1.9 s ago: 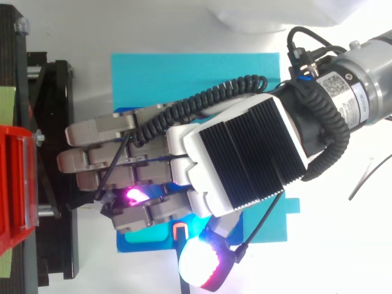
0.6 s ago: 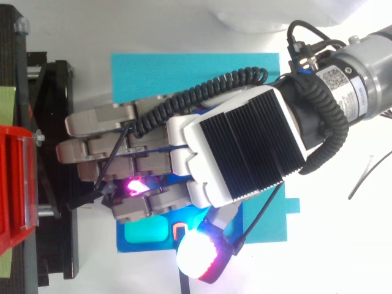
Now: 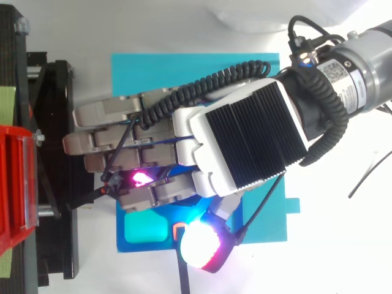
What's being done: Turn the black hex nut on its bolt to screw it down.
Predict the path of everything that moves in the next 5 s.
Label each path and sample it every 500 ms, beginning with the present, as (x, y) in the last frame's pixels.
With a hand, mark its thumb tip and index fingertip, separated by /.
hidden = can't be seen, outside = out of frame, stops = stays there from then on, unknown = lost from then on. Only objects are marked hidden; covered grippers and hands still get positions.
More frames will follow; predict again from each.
five-fingered robot hand: (198, 246)/(141, 186) (201, 232)/(143, 176) (208, 207)/(148, 156) (214, 202)/(151, 151) (209, 227)/(141, 176) (203, 251)/(131, 202) (208, 261)/(136, 204) (212, 270)/(141, 207) (213, 263)/(144, 198) (212, 248)/(143, 185) (217, 230)/(146, 171)

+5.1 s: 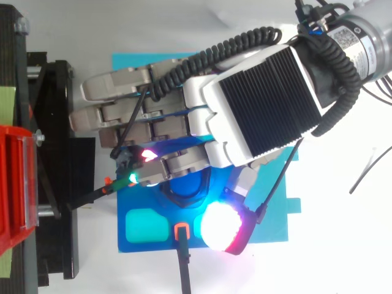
five-fingered robot hand: (219, 227)/(147, 168) (225, 223)/(150, 164) (226, 236)/(145, 173) (205, 271)/(124, 214) (189, 280)/(121, 234) (184, 263)/(123, 228) (188, 253)/(127, 218) (200, 254)/(134, 209) (194, 240)/(136, 203) (195, 236)/(136, 201) (196, 224)/(132, 207)

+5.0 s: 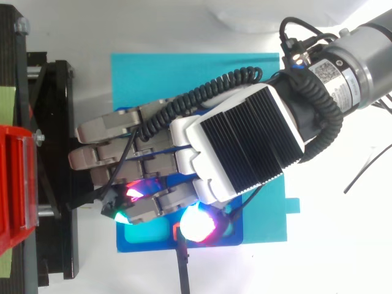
five-fingered robot hand: (196, 224)/(132, 207) (202, 240)/(132, 207) (202, 236)/(134, 210) (202, 230)/(138, 211) (203, 228)/(142, 209) (204, 225)/(146, 207) (203, 222)/(148, 201) (203, 219)/(147, 197) (203, 218)/(146, 196) (203, 219)/(144, 198) (209, 232)/(139, 213)

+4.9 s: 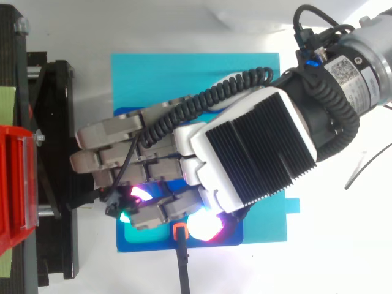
five-fingered robot hand: (204, 225)/(138, 206) (239, 252)/(156, 230) (315, 249)/(226, 219) (391, 270)/(301, 191) (375, 222)/(285, 168) (371, 189)/(287, 143) (370, 182)/(284, 140) (371, 178)/(282, 142) (371, 179)/(280, 143) stops

